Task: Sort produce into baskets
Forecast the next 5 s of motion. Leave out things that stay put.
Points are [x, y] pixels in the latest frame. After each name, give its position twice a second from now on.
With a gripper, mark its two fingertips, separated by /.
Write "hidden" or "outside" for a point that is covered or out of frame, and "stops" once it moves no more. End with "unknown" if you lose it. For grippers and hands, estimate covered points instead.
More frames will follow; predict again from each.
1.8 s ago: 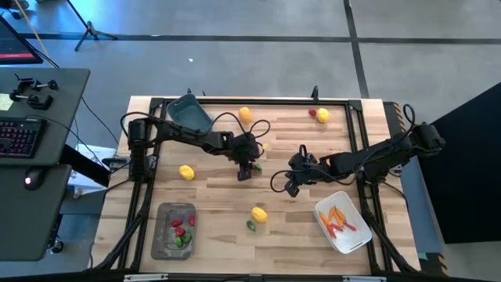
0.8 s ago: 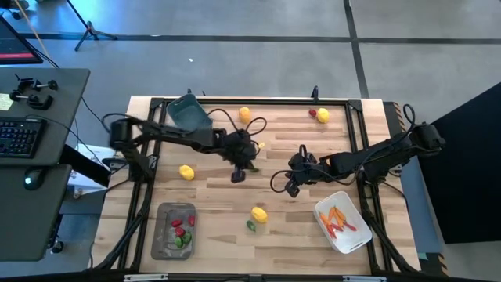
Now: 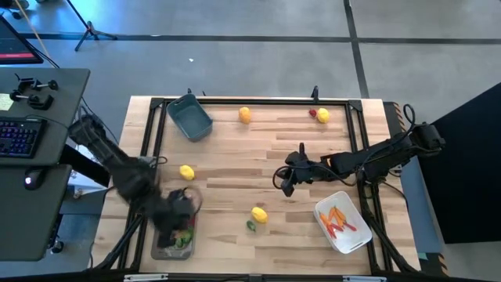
small red pepper: [312, 113] [312, 113] [312, 113] hidden hidden hidden hidden [259, 128] [241, 148] [240, 150] [238, 153]
robot's left gripper: [188, 228]/[188, 228] [177, 221]/[177, 221] [184, 217]/[185, 218] [190, 224]/[192, 228] [206, 201]/[206, 201] [205, 185]/[205, 185] [208, 167]/[208, 167] [216, 139]/[217, 141] [234, 142]/[235, 148] [242, 147]/[242, 151] [241, 150]/[241, 150]
robot's right gripper: [276, 174]/[276, 174] [275, 173]/[275, 173] [274, 170]/[274, 170] [291, 127]/[295, 124] [310, 116]/[316, 111] [310, 116]/[315, 110] [300, 113]/[300, 113] [258, 132]/[258, 132] [241, 150]/[241, 150] stops

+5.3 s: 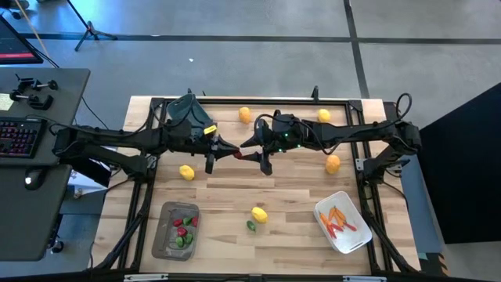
small red pepper: [237, 154] [205, 196] [178, 220] [172, 230] stops
small green pepper: [251, 226] [251, 226] [251, 226] [251, 226] hidden hidden hidden hidden [214, 229] [187, 224] [186, 225]
robot's left gripper: [239, 150]/[239, 150] [209, 190]/[209, 190] [182, 218]/[182, 219] [178, 225]/[178, 225] [179, 230]/[179, 233] [180, 227]/[180, 234] [181, 223]/[180, 229] [182, 225]/[181, 230] [176, 228]/[176, 229] [178, 217]/[178, 217] [180, 199]/[180, 199]
robot's right gripper: [241, 157]/[241, 147] [243, 154]/[245, 143] [245, 159]/[249, 149] [250, 170]/[254, 160] [247, 200]/[250, 189] [248, 232]/[254, 221] [249, 232]/[257, 223] [249, 227]/[254, 222] [213, 231]/[213, 230] [188, 218]/[189, 217] [185, 219]/[187, 215]

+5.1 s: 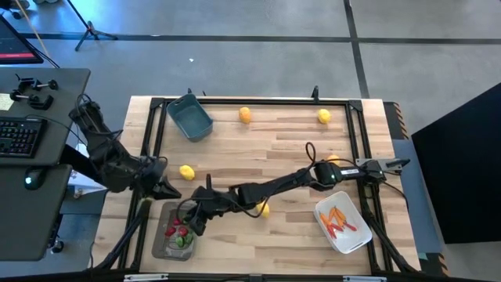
yellow lemon: [186, 172] [186, 172] [186, 172] [186, 172] [186, 172] [186, 172] [186, 173] [188, 163] [192, 146] [196, 129] [197, 126]
robot's left gripper: [181, 196]/[181, 196] [188, 182]/[188, 182] [191, 180]/[191, 180] [187, 182]/[187, 182] [188, 176]/[186, 180] [193, 164]/[186, 175] [190, 167]/[183, 178] [188, 168]/[181, 178] [194, 171]/[194, 176] [199, 130]/[203, 133] [191, 114]/[196, 116]
robot's right gripper: [185, 219]/[187, 214] [200, 203]/[201, 200] [202, 179]/[202, 179] [221, 172]/[221, 172] [258, 147]/[258, 147] [266, 145]/[266, 145] [267, 146]/[267, 146] [267, 146]/[267, 146] [267, 146]/[267, 146] [266, 146]/[266, 146] [267, 140]/[267, 140]

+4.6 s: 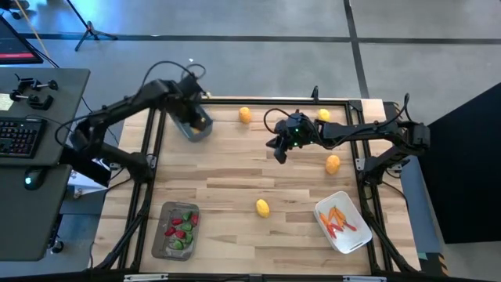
yellow lemon: [324, 116] [324, 116] [324, 116] [324, 116] [324, 116] hidden hidden [324, 116] [324, 115] [285, 119] [235, 117]
robot's left gripper: [195, 124]/[199, 126] [191, 116]/[196, 117] [193, 115]/[201, 119] [197, 104]/[204, 109] [208, 92]/[213, 96] [228, 113]/[231, 117] [228, 122]/[231, 126] [228, 124]/[231, 127] [228, 128]/[231, 131] [215, 123]/[216, 124] [201, 107]/[201, 107]
robot's right gripper: [266, 144]/[266, 144] [267, 140]/[267, 140] [267, 140]/[267, 140] [267, 140]/[267, 140] [266, 130]/[266, 130] [290, 115]/[290, 115] [323, 118]/[325, 118] [319, 117]/[331, 114] [318, 117]/[325, 116] [287, 124]/[292, 122] [232, 121]/[236, 118]

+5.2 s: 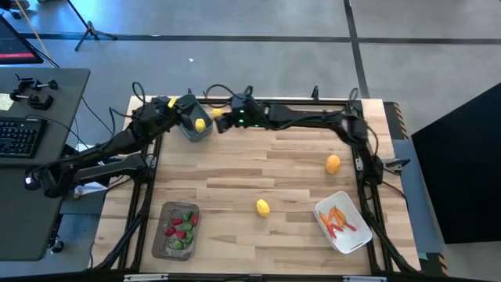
yellow lemon: [218, 114] [197, 118] [201, 115] [203, 119] [198, 125] [194, 128] stops
robot's left gripper: [195, 102]/[195, 102] [186, 100]/[186, 100] [187, 101]/[187, 101] [189, 103]/[189, 103] [189, 103]/[189, 103] [193, 110]/[193, 110] [193, 110]/[193, 110] [193, 111]/[193, 111] [192, 122]/[192, 122] [193, 123]/[193, 123] [200, 122]/[200, 122]
robot's right gripper: [218, 118]/[223, 116] [197, 121]/[201, 119] [201, 117]/[205, 115] [202, 121]/[209, 118] [201, 125]/[210, 120] [212, 120]/[214, 119] [229, 114]/[229, 114] [225, 133]/[225, 133] [242, 132]/[242, 132] [280, 131]/[280, 131] [323, 136]/[323, 136]

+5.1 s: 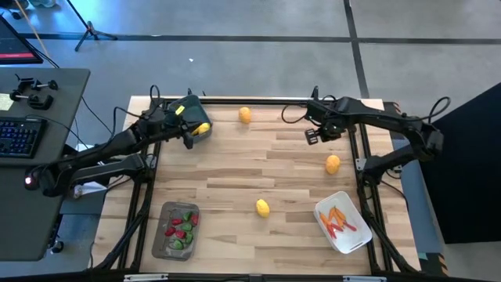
orange-yellow potato: [333, 164] [333, 164] [333, 162] [334, 159] [334, 163] [315, 169] [313, 171] hidden hidden hidden [256, 134]
robot's right gripper: [326, 139]/[326, 138] [332, 161]/[342, 160] [330, 162]/[342, 162] [331, 160]/[342, 163] [331, 155]/[342, 161] [319, 154]/[332, 156] [310, 163]/[324, 166] [306, 172]/[321, 177] [305, 172]/[318, 177] [305, 170]/[314, 172] [254, 152]/[260, 148]

